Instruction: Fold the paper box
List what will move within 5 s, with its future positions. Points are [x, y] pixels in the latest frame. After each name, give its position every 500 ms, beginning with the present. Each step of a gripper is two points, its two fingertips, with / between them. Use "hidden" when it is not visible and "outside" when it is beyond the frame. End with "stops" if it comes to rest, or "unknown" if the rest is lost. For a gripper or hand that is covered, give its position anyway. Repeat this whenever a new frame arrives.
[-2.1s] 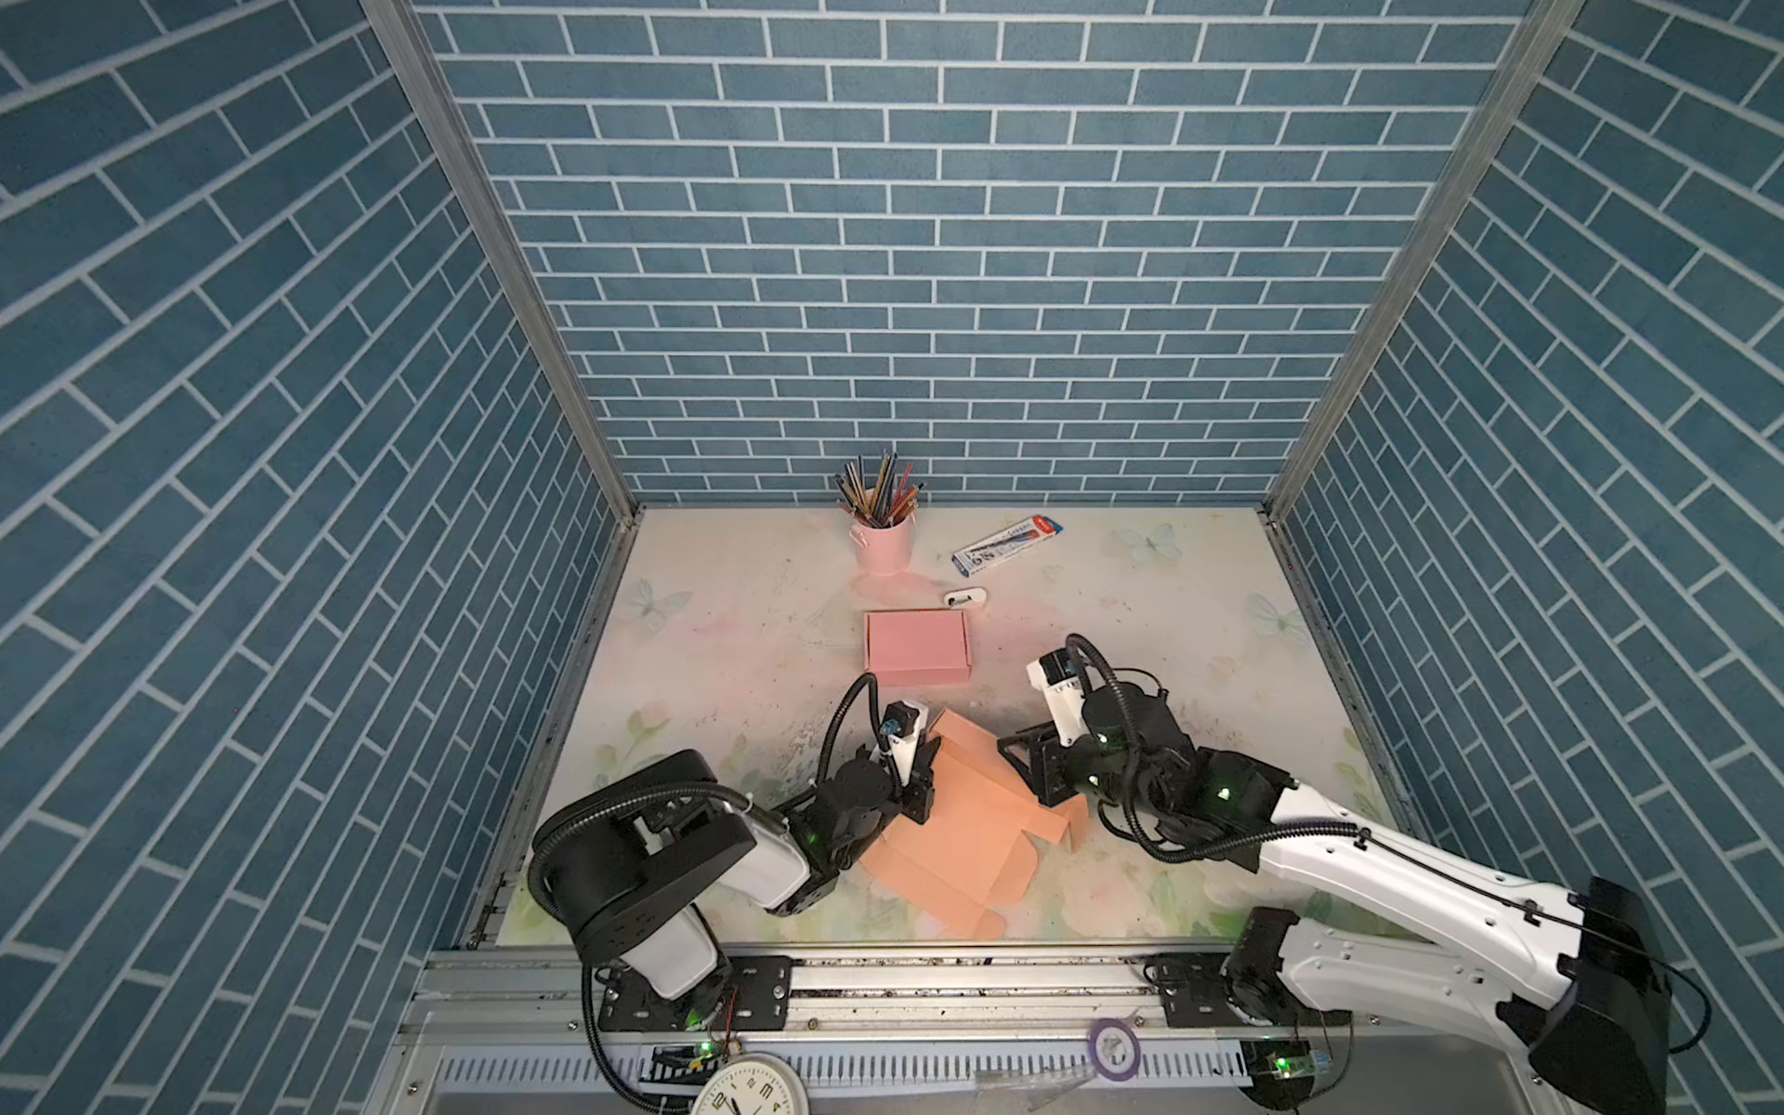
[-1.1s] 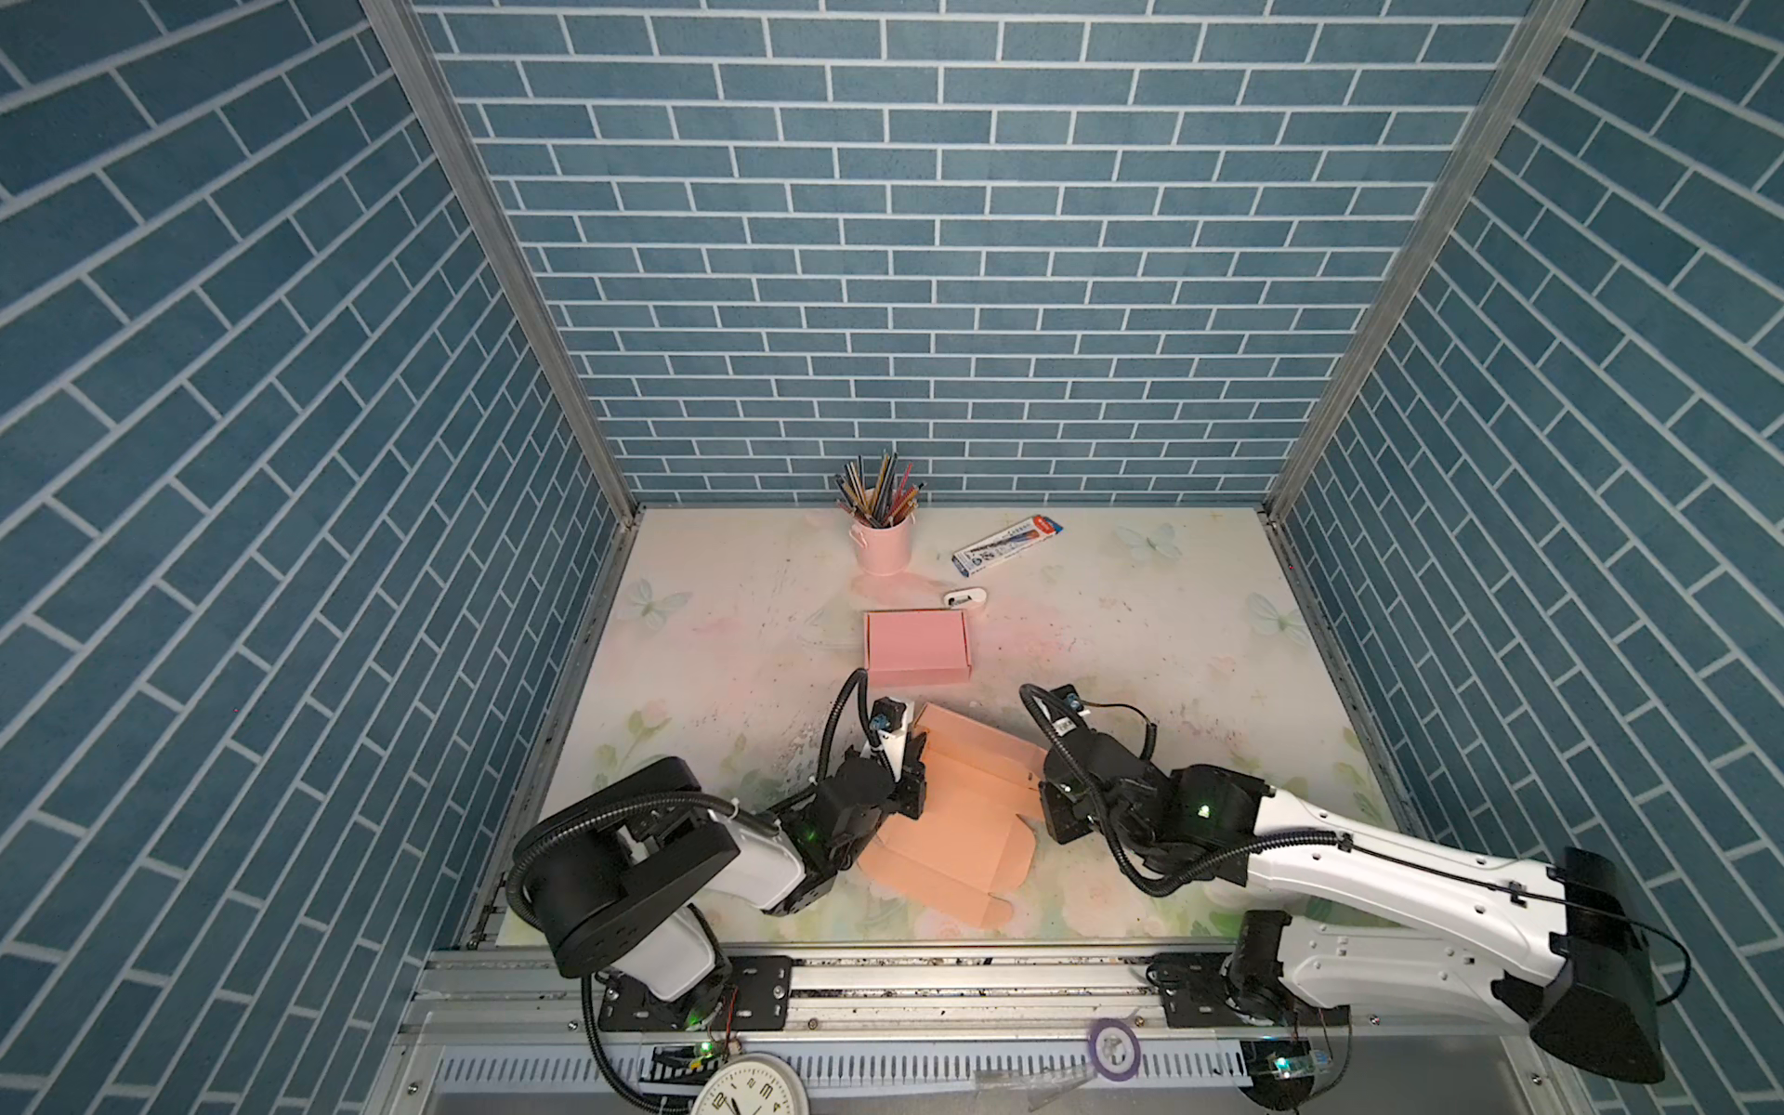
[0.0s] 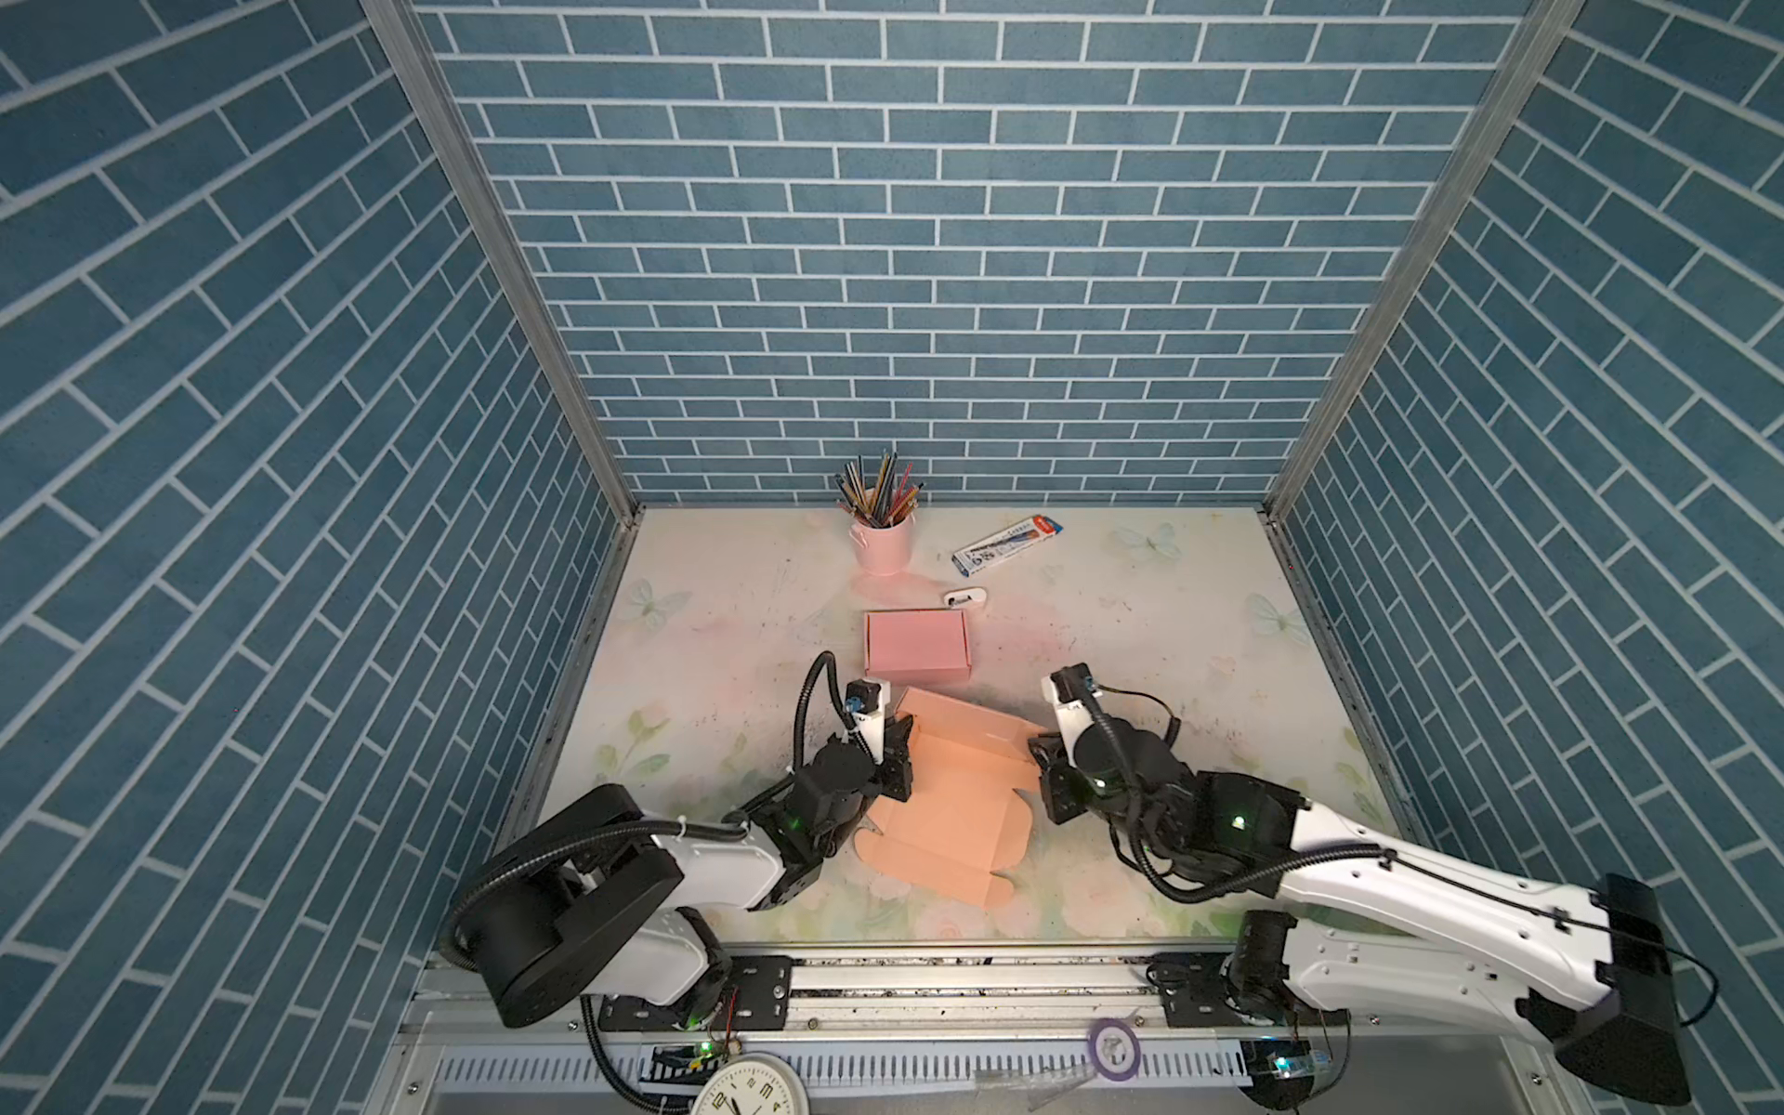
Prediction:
orange paper box: [953, 794] [929, 757] [917, 743] [917, 755] [914, 767] [912, 769] [914, 769] [914, 767] [911, 755] [921, 783] [932, 794]
robot's left gripper: [904, 717]/[910, 719] [864, 686]/[871, 687] [845, 678]/[850, 678] [863, 682]/[867, 682] [866, 682]/[870, 682] [868, 682]/[872, 682] [869, 682]/[873, 682] [869, 685]/[873, 685] [857, 693]/[862, 692] [877, 710]/[883, 710] [884, 720]/[890, 720]
robot's right gripper: [1030, 743]/[1038, 740] [1047, 737]/[1076, 723] [1020, 750]/[1046, 731] [1005, 747]/[1025, 726] [989, 749]/[1006, 726] [987, 744]/[1001, 719] [974, 743]/[989, 722] [987, 744]/[1004, 726] [1029, 747]/[1049, 730] [1019, 744]/[1043, 727] [1002, 747]/[1024, 733]

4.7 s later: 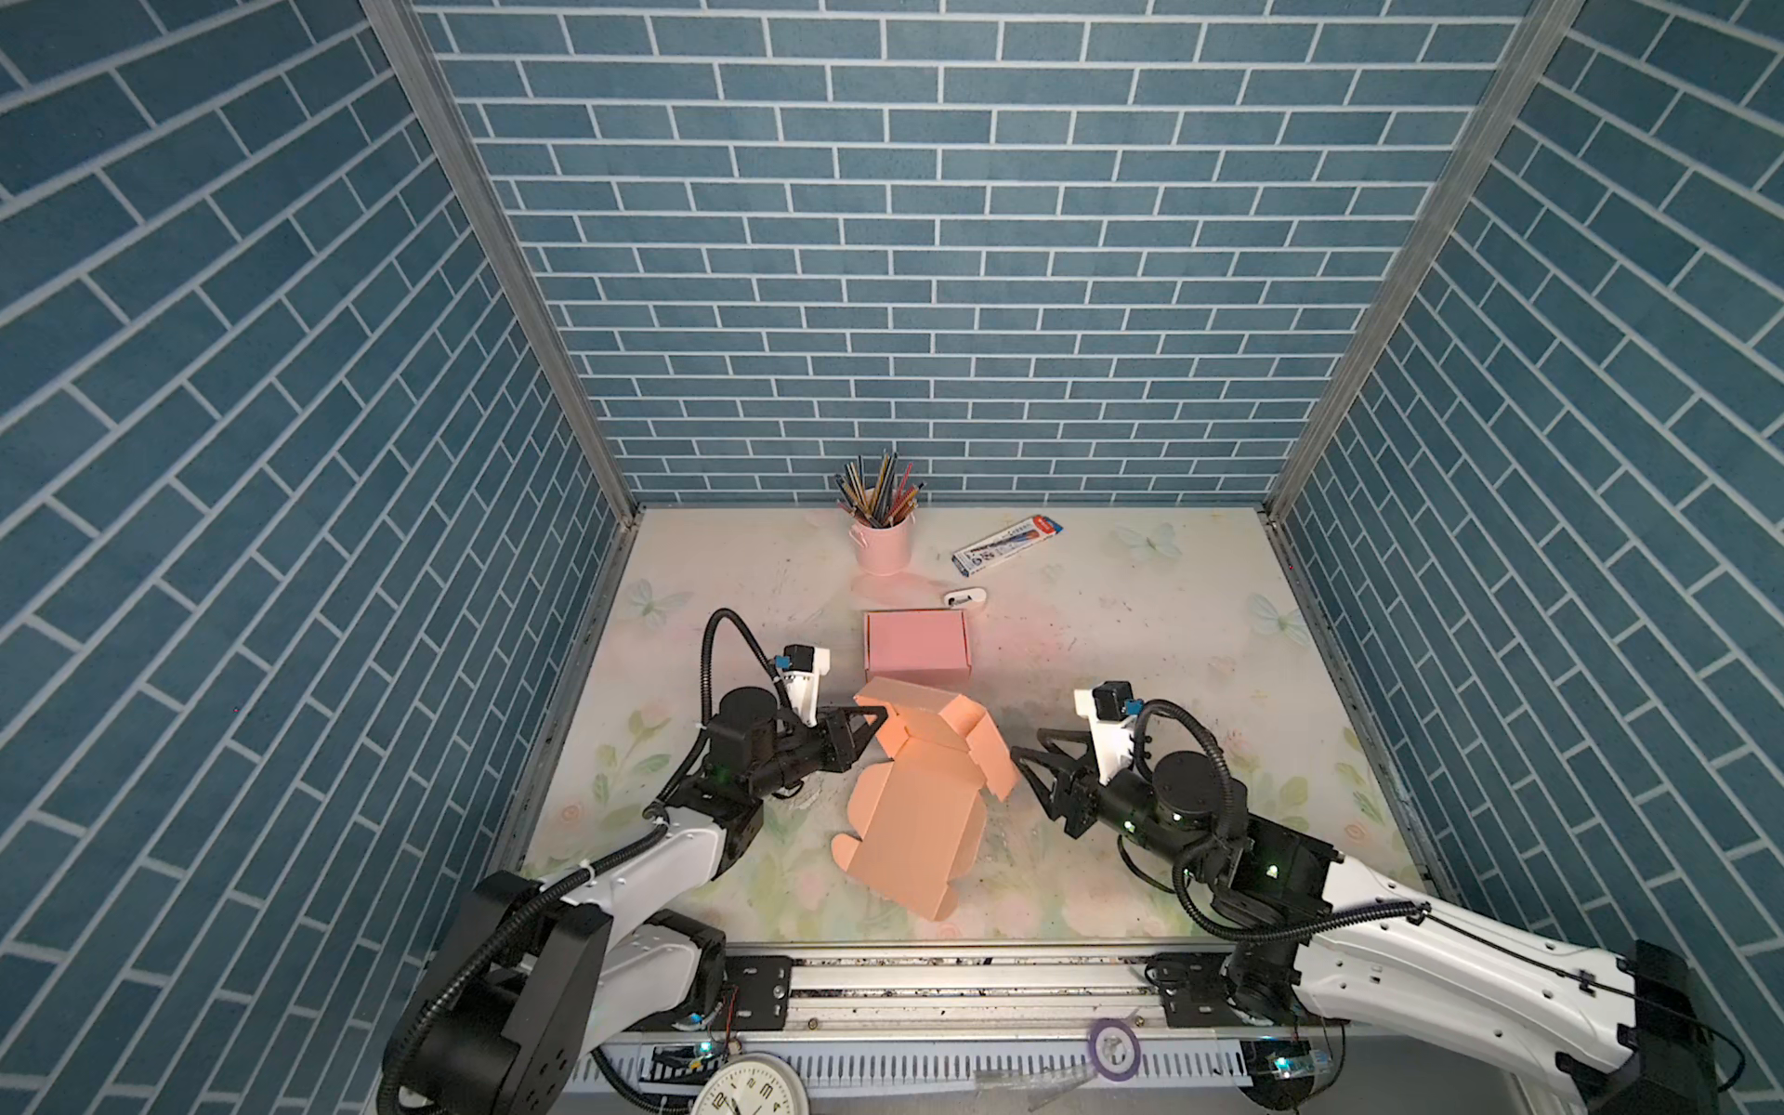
orange paper box: [926, 789] [937, 797] [937, 797] [943, 796] [949, 795] [958, 796] [966, 797] [971, 797] [973, 793] [967, 788] [956, 783]
robot's left gripper: [880, 713]/[886, 713] [886, 723]/[892, 723] [890, 728]/[896, 728] [887, 726]/[893, 725] [890, 730]/[896, 728] [896, 733]/[902, 731] [907, 734]/[913, 733] [910, 734]/[917, 733] [911, 730]/[918, 729] stops
robot's right gripper: [1014, 749]/[1038, 734] [995, 749]/[1015, 735] [975, 742]/[994, 730] [958, 725]/[982, 714] [965, 717]/[987, 707] [993, 703]/[996, 701] [998, 703]/[1009, 699] [1012, 702]/[1014, 701] [1011, 705]/[1024, 701] [995, 712]/[1024, 705] [979, 721]/[1022, 708]

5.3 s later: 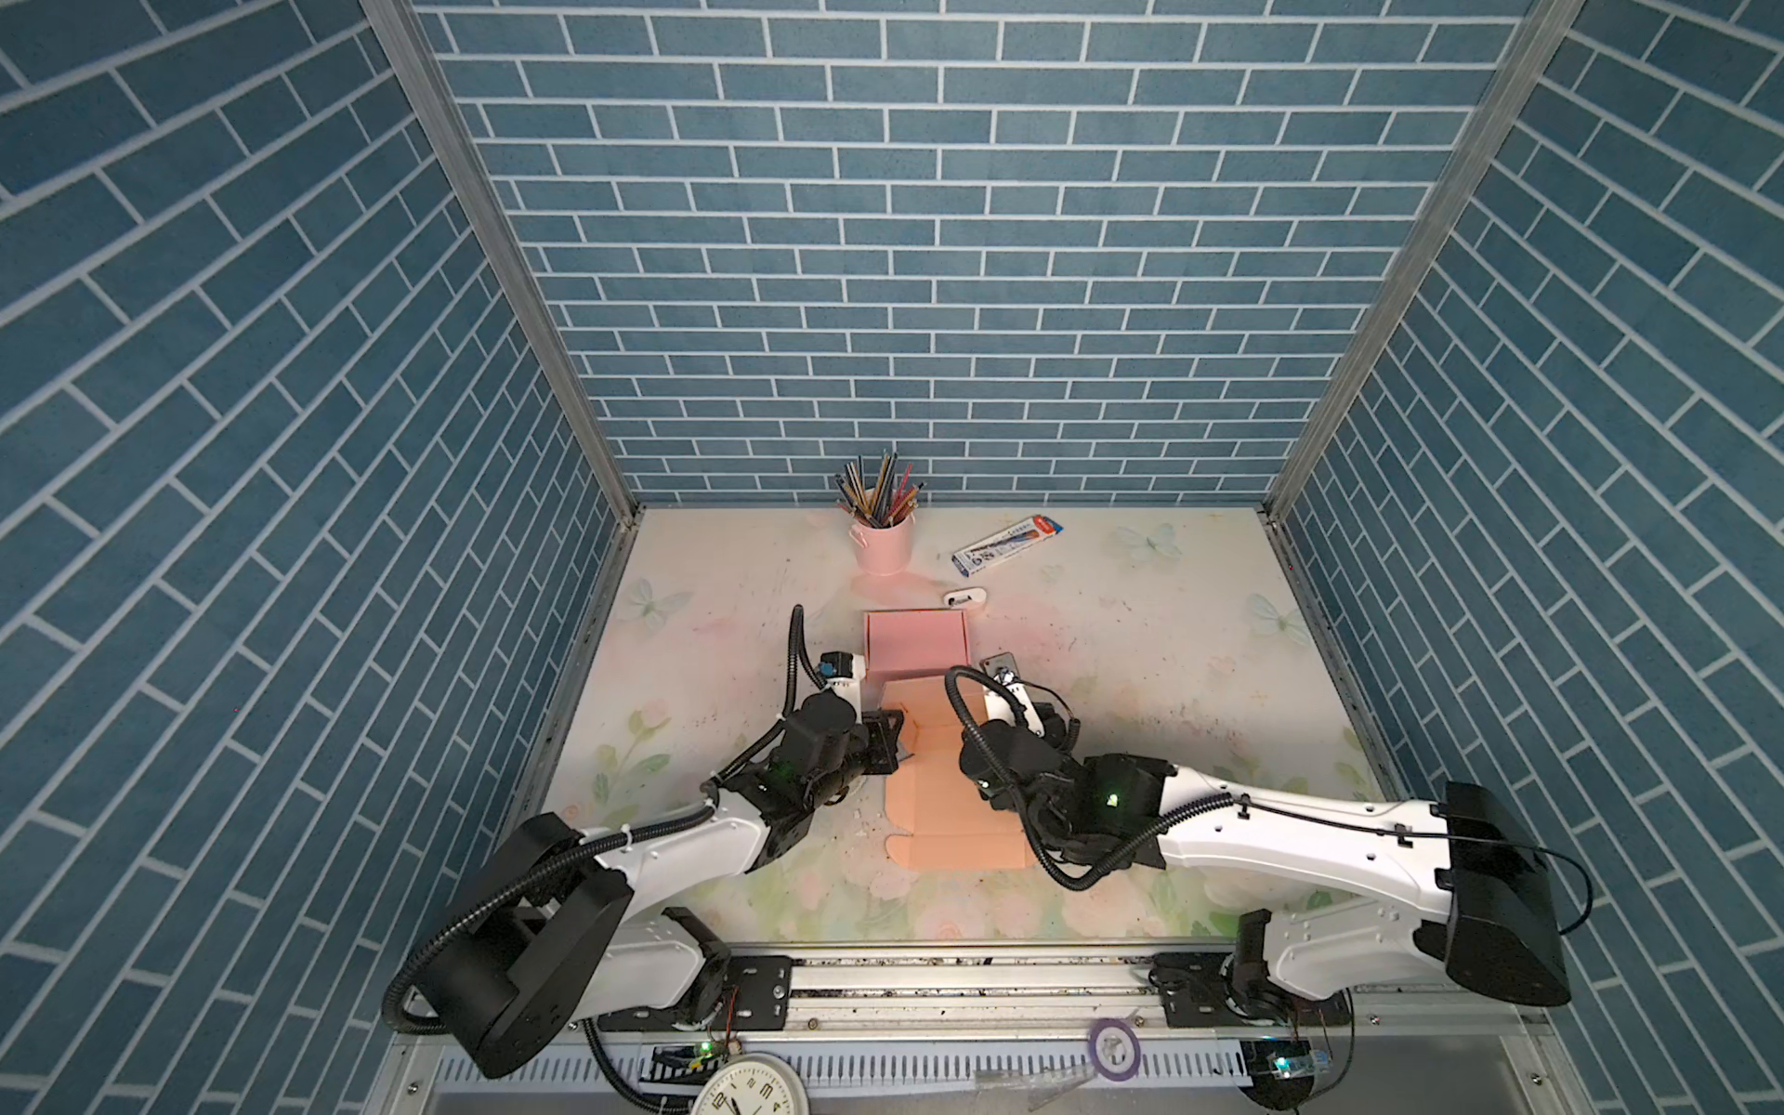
orange paper box: [951, 778] [948, 780] [948, 793] [950, 812] [956, 822] [959, 828] [959, 826] [958, 819] [954, 807] [949, 786] [952, 776]
robot's left gripper: [895, 716]/[902, 716] [886, 717]/[894, 717] [903, 713]/[912, 715] [927, 736]/[936, 741] [936, 743]/[946, 749] [927, 745]/[952, 759] [915, 771]/[944, 782] [902, 781]/[934, 792] [881, 782]/[913, 789] [849, 772]/[892, 773] [855, 773]/[897, 772]
robot's right gripper: [970, 721]/[1014, 706] [969, 726]/[1014, 710] [975, 728]/[1019, 711] [986, 735]/[1028, 720] [984, 744]/[1024, 729] [968, 758]/[1006, 740] [984, 759]/[1015, 744] [994, 752]/[1021, 740] [1013, 747]/[1034, 739] [1034, 752]/[1052, 746] [1044, 759]/[1061, 753]

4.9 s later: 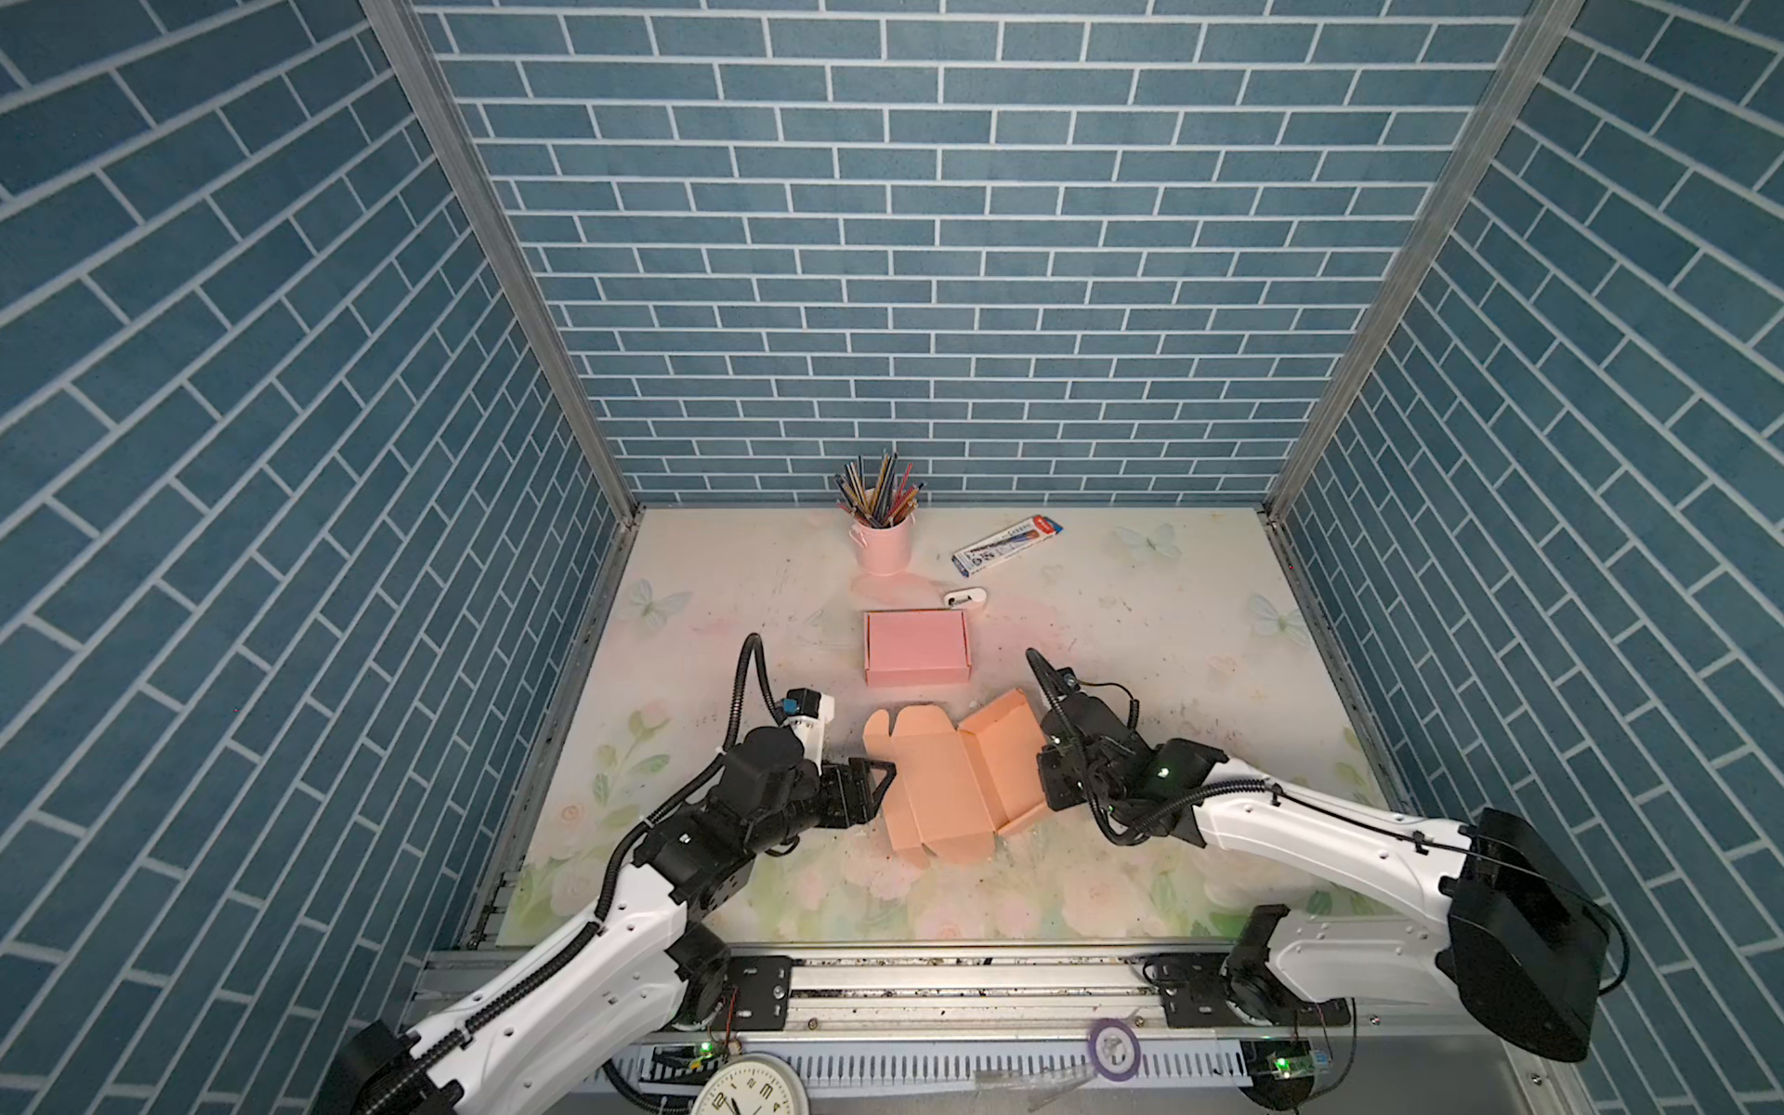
robot's left gripper: [851, 770]/[894, 770] [869, 788]/[903, 784] [882, 785]/[901, 781] [886, 788]/[897, 784] [886, 789]/[892, 787] [881, 781]/[883, 780] [883, 769]/[885, 769] [905, 744]/[906, 744] [916, 730]/[917, 730] stops
robot's right gripper: [1044, 759]/[1061, 753] [1041, 758]/[1058, 753] [1041, 758]/[1058, 753] [1038, 760]/[1057, 754] [1033, 760]/[1060, 752] [1019, 764]/[1062, 749] [1026, 757]/[1070, 735] [1025, 749]/[1064, 722] [1004, 743]/[1043, 711] [996, 714]/[1033, 679] [985, 719]/[1010, 679]

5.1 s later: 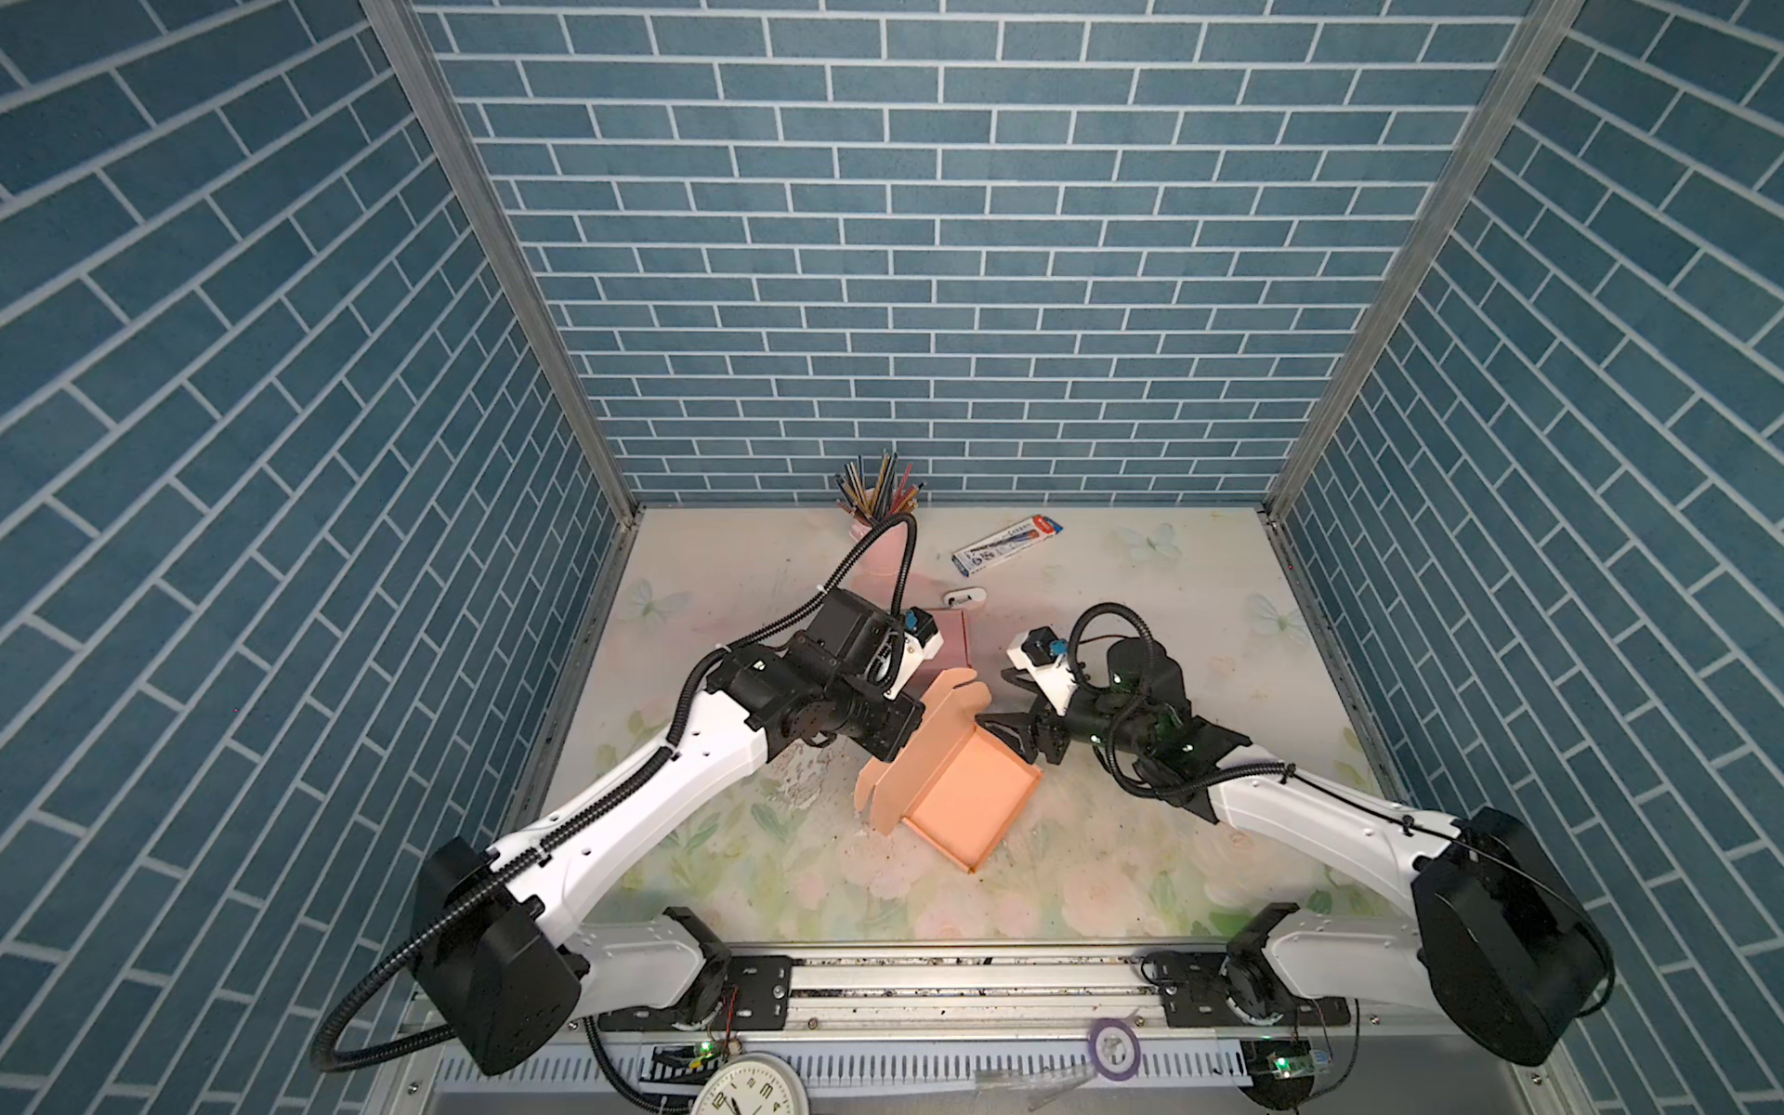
orange paper box: [948, 772] [946, 773] [943, 774] [948, 772] [962, 766] [971, 760] [976, 754] stops
robot's left gripper: [917, 723]/[919, 724] [919, 721]/[921, 722] [916, 717]/[919, 718] [900, 708]/[924, 725] [859, 727]/[907, 749] [875, 734]/[914, 746] [878, 709]/[913, 718] [901, 711]/[921, 718] [908, 721]/[918, 724] [913, 730]/[917, 731] [922, 724]/[923, 725]
robot's right gripper: [978, 717]/[1002, 676] [957, 704]/[970, 673] [963, 698]/[967, 688] [971, 703]/[972, 702] [1015, 728]/[1016, 727] [1039, 729]/[1040, 728] [1043, 725]/[1044, 724] [1040, 721]/[1041, 721] [1041, 722]/[1042, 722] [1040, 717]/[1041, 716] [1039, 707]/[1041, 706]

